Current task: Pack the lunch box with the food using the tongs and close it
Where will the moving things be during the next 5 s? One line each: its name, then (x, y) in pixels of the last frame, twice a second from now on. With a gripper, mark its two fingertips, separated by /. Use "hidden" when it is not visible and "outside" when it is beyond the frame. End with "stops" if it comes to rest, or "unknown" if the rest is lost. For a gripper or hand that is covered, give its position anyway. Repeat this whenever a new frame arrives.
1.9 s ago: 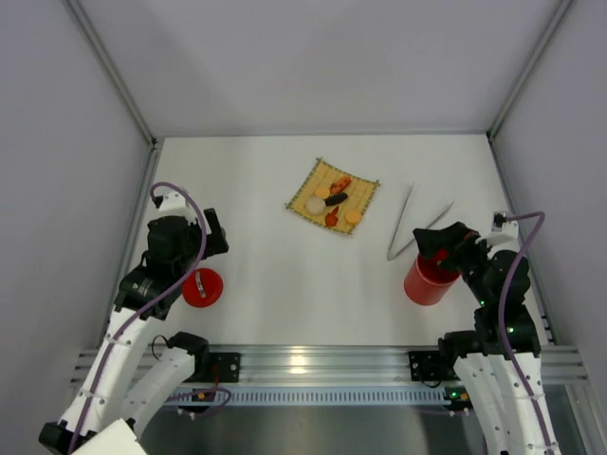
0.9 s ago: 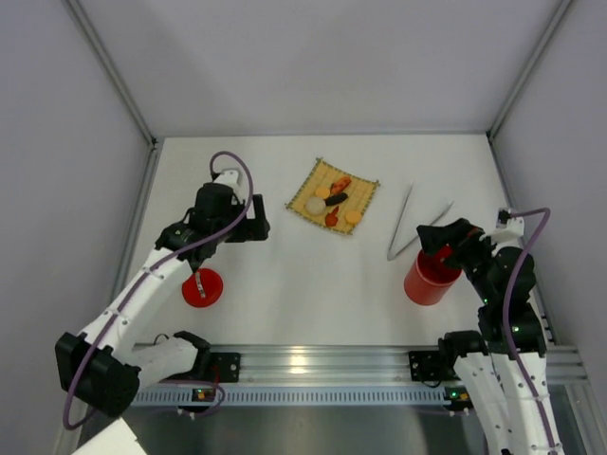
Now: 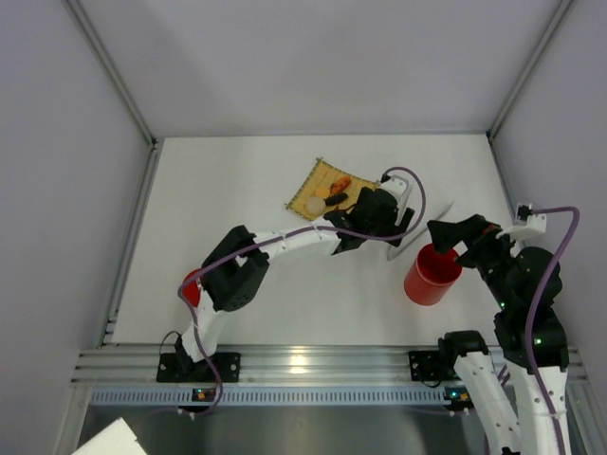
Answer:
metal tongs: (411, 226) (411, 226) (413, 228) (414, 228) (398, 226) (398, 226) (398, 226) (398, 226) (398, 226) (397, 225) (393, 219)
robot's left gripper: (372, 216)/(400, 231) (386, 218)/(412, 234) (386, 224)/(411, 241) (383, 221)/(404, 234) (362, 217)/(382, 228) (368, 222)/(389, 239) (372, 216)/(395, 233) (380, 217)/(402, 235) (381, 224)/(403, 241) (384, 226)/(401, 239) (386, 224)/(398, 234)

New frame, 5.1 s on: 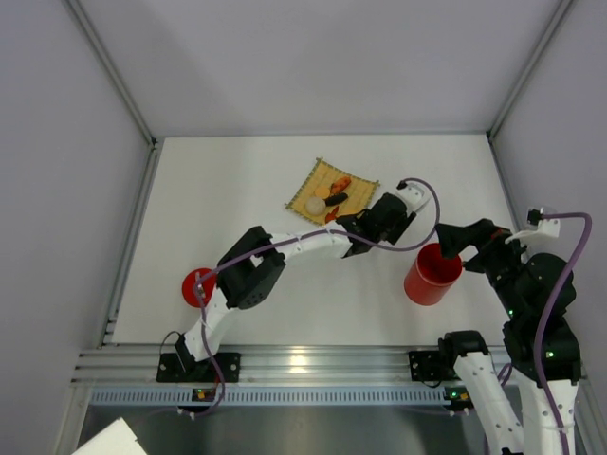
metal tongs: (393, 218) (376, 202) (332, 206) (314, 209) (310, 211) (312, 212) (317, 212) (322, 212) (357, 244) (383, 262) (399, 268)
round white bun: (315, 205) (315, 205) hidden hidden hidden hidden hidden (337, 192) (383, 226) (417, 245) (435, 254)
robot's left gripper: (386, 218)/(399, 228) (369, 202)/(383, 211) (317, 202)/(335, 208) (297, 214)/(316, 219) (291, 218)/(310, 223) (292, 224)/(311, 229) (299, 226)/(305, 227) (308, 217)/(315, 219) (351, 257)/(357, 262) (369, 263)/(375, 269) (384, 270)/(391, 278)
robot's right gripper: (440, 224)/(472, 231) (442, 225)/(474, 233) (440, 226)/(471, 235) (439, 227)/(470, 235) (438, 227)/(470, 235) (437, 228)/(468, 237) (437, 228)/(468, 237) (437, 228)/(468, 237) (441, 222)/(473, 232) (449, 219)/(482, 229) (460, 219)/(495, 232)

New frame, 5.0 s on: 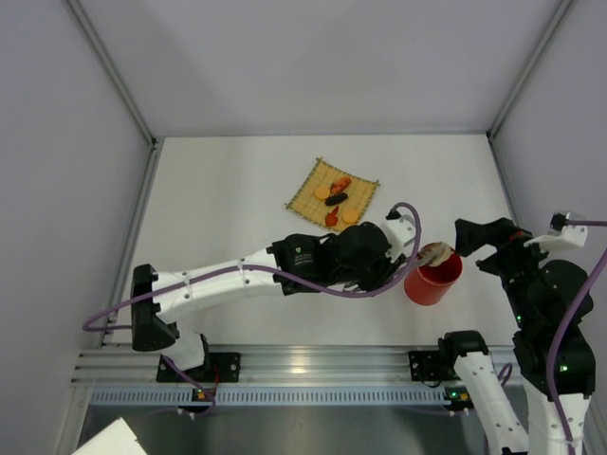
metal tongs: (399, 268) (400, 267) (383, 248) (326, 199) (327, 203) (327, 205) (326, 204) (354, 226) (395, 259) (406, 269) (379, 244)
round white bun: (435, 254) (431, 266) hidden hidden hidden hidden hidden hidden hidden hidden hidden
black oblong food piece: (336, 199) (336, 199) (336, 199) (336, 199) hidden hidden hidden hidden (442, 250) (438, 259) (432, 265)
robot's left gripper: (384, 270)/(391, 278) (384, 267)/(398, 283) (376, 248)/(392, 263) (314, 201)/(332, 207) (313, 216)/(329, 222) (316, 217)/(328, 222) (317, 216)/(326, 220) (329, 204)/(339, 208) (386, 260)/(394, 269) (394, 270)/(403, 280) (391, 265)/(406, 282)

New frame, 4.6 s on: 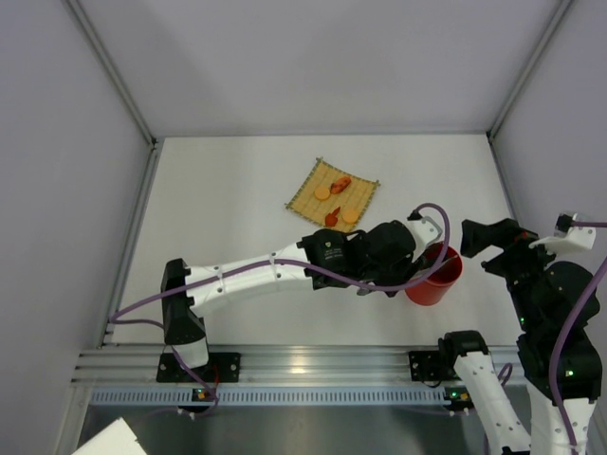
metal tongs: (407, 270) (369, 235) (330, 200) (326, 212) (323, 221) (321, 226) (319, 229) (318, 229) (322, 217) (321, 219) (319, 227)
black oblong food piece: (437, 263) (431, 266) (424, 269) stops
robot's left gripper: (393, 268)/(405, 282) (389, 260)/(404, 277) (319, 202)/(338, 210) (309, 224)/(326, 230) (306, 228)/(323, 234) (306, 234)/(322, 239) (308, 236)/(321, 241) (310, 236)/(318, 239) (312, 225)/(322, 228) (308, 225)/(324, 230) (306, 234)/(321, 240)

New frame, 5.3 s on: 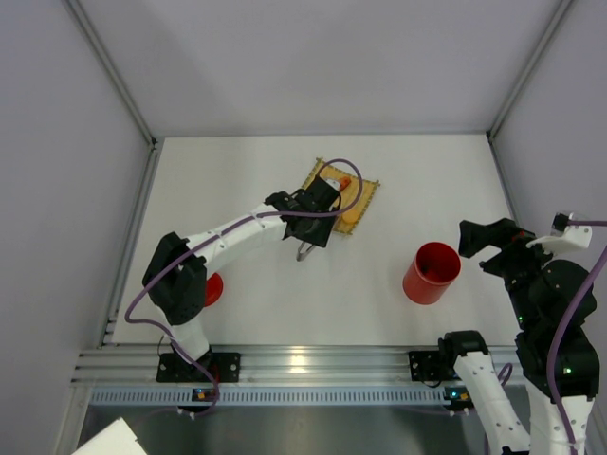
metal tongs: (320, 227) (319, 231) (318, 228) (325, 214) (355, 222) (387, 250) (393, 262) (397, 268) (397, 263) (341, 207) (333, 207)
red shrimp-shaped food piece: hidden hidden hidden hidden hidden (418, 236) (424, 253) (428, 266) (429, 273) stops
robot's left gripper: (307, 236)/(322, 242) (310, 238)/(319, 241) (309, 235)/(317, 238) (316, 221)/(323, 224) (351, 226)/(358, 230) (379, 252)/(387, 258) (387, 266)/(395, 274) (386, 266)/(398, 278) (386, 265)/(400, 280) (331, 210)/(350, 218) (314, 217)/(332, 223)

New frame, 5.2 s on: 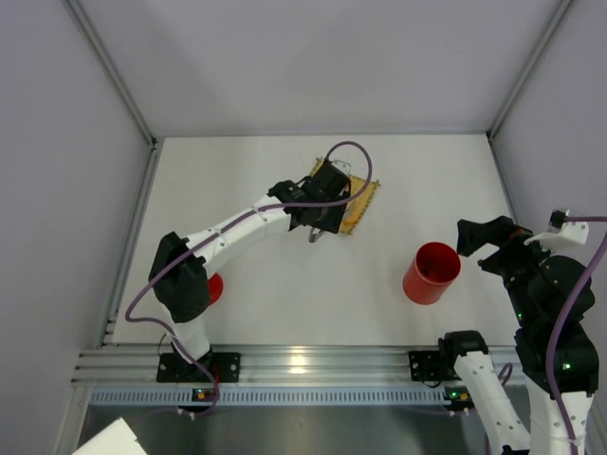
metal tongs: (332, 209) (338, 215) (339, 215) (338, 215) (339, 211) (346, 210) (387, 249) (398, 267) (400, 269) (377, 240) (336, 188)
round orange cracker: (350, 215) (350, 215) (350, 215) (350, 212) (349, 210) hidden (417, 231) (431, 253) (431, 267) (430, 276) (432, 277)
robot's left gripper: (317, 219)/(334, 225) (322, 224)/(339, 230) (324, 226)/(340, 231) (327, 226)/(338, 230) (324, 222)/(335, 226) (339, 215)/(351, 220) (376, 247)/(387, 257) (386, 266)/(397, 277) (386, 267)/(398, 281) (387, 262)/(401, 277) (325, 190)/(342, 197)

